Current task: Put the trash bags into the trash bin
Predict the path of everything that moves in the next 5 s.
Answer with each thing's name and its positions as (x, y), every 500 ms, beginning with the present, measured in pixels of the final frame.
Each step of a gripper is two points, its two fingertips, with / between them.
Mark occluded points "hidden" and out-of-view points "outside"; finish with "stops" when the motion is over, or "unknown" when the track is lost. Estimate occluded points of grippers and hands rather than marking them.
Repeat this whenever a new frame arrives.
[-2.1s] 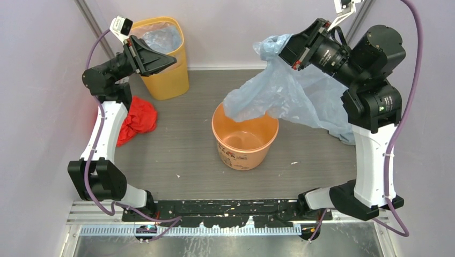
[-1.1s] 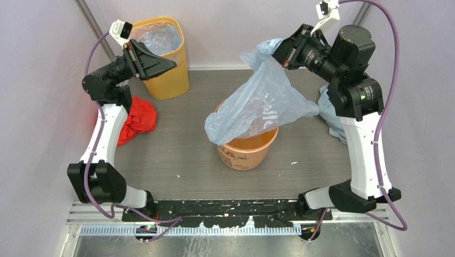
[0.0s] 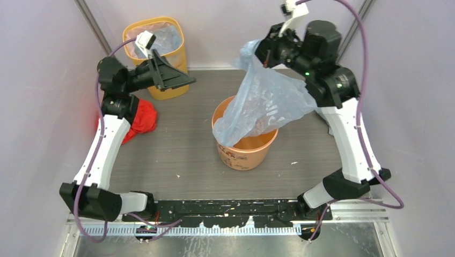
translucent blue trash bag: (264, 100) (253, 103) (257, 102) (263, 104) (261, 107) (255, 111) (257, 112) (264, 114) (264, 117) (255, 121) (246, 125)
round orange bin: (245, 133) (245, 133) (245, 133) (244, 133) (243, 133) (241, 132) (240, 132) (239, 132) (237, 132) (233, 133) (229, 134)
robot's left gripper: (197, 79)/(195, 77) (206, 112)/(217, 117) (212, 124)/(226, 131) (223, 127)/(237, 133) (221, 130)/(235, 137) (208, 133)/(224, 141) (204, 131)/(221, 139) (222, 119)/(231, 122) (217, 123)/(229, 128) (207, 118)/(224, 126) (192, 114)/(210, 122)
robot's right gripper: (250, 47)/(250, 47) (237, 51)/(237, 51) (252, 47)/(252, 47) (251, 54)/(251, 54) (236, 72)/(236, 72) (236, 75)/(236, 75) (241, 72)/(241, 72) (249, 72)/(249, 72) (236, 76)/(236, 76) (234, 75)/(234, 75) (222, 83)/(222, 83)

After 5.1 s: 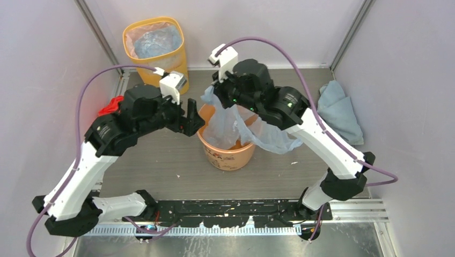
translucent blue trash bag: (244, 126) (245, 120) (244, 116) (242, 116) (240, 116) (236, 116) stops
robot's left gripper: (186, 113)/(205, 121) (185, 113)/(205, 120) (184, 106)/(194, 109) (183, 106)/(194, 109) (182, 107)/(186, 108) (189, 99)/(192, 100) (191, 102)/(195, 103) (185, 124)/(189, 124) (184, 136)/(188, 136) (168, 137)/(182, 138) (163, 140)/(181, 135)
robot's right gripper: (213, 90)/(213, 90) (201, 104)/(201, 104) (204, 112)/(204, 112) (201, 129)/(201, 129) (197, 139)/(199, 137) (198, 117)/(215, 104) (228, 102)/(228, 102) (222, 134)/(222, 134) (224, 138)/(224, 138) stops

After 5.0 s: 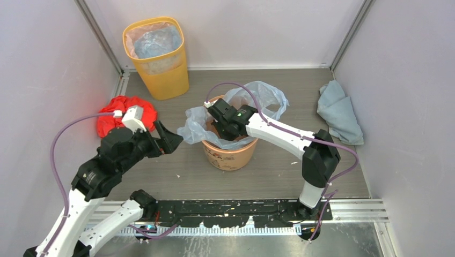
robot's left gripper: (163, 140)/(182, 136) (181, 136)/(191, 124) (177, 139)/(181, 124) (181, 143)/(184, 128) (185, 135)/(185, 129) (180, 126)/(180, 126) (179, 121)/(179, 117) (180, 139)/(180, 131) (183, 147)/(183, 138) (183, 140)/(183, 133) (189, 143)/(189, 136)

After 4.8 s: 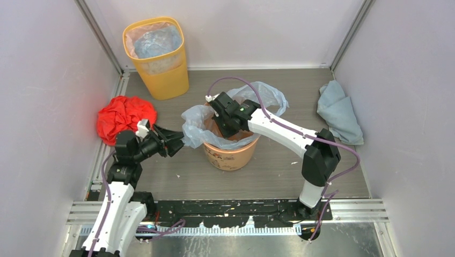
translucent blue trash bag: (235, 117) (234, 117) (231, 118) (230, 119) (228, 120) (229, 121) (229, 120) (228, 123) (228, 127) (226, 124) (228, 120)
robot's left gripper: (187, 140)/(186, 133) (190, 142)/(190, 140) (189, 133)/(189, 133) (183, 130)/(183, 129) (183, 130)/(182, 129) (183, 130)/(183, 130) (183, 130)/(183, 130) (182, 132)/(182, 131) (184, 144)/(184, 143) (185, 135)/(185, 134) (193, 125)/(193, 124)
robot's right gripper: (226, 135)/(226, 135) (226, 135)/(226, 135) (226, 135)/(226, 135) (224, 136)/(231, 132) (228, 111)/(246, 104) (259, 104)/(279, 102) (270, 116)/(289, 116) (281, 130)/(281, 130) (280, 138)/(280, 138) (276, 130)/(276, 130) (272, 126)/(272, 126)

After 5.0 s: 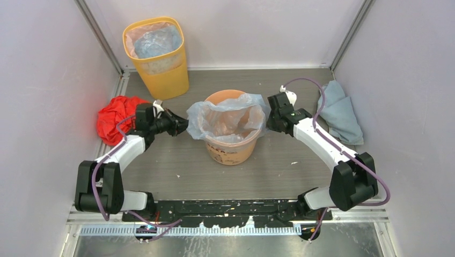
robot's left gripper: (194, 124)/(194, 123) (204, 123)/(204, 122) (207, 132)/(207, 132) (207, 124)/(208, 124) (206, 142)/(207, 142) (205, 148)/(205, 148) stops
robot's right gripper: (272, 126)/(272, 126) (271, 131)/(271, 131) (271, 127)/(271, 127) (272, 137)/(272, 137) (273, 137)/(273, 137) (274, 139)/(274, 139) (277, 146)/(277, 146) (275, 147)/(275, 147) (272, 148)/(272, 148) (271, 142)/(284, 147) (284, 123)/(299, 129)

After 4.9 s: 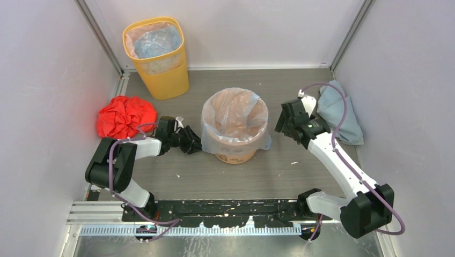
robot's left gripper: (204, 148)/(207, 145) (204, 148)/(207, 145) (204, 147)/(207, 143) (204, 146)/(207, 143) (205, 146)/(208, 142) (206, 143)/(209, 140) (206, 141)/(208, 137) stops
robot's right gripper: (282, 127)/(298, 133) (281, 96)/(281, 96) (241, 114)/(241, 114) (236, 134)/(236, 134) (235, 142)/(235, 142) (237, 148)/(237, 148) (239, 151)/(239, 151) (241, 153)/(241, 153) (240, 156)/(241, 156) stops

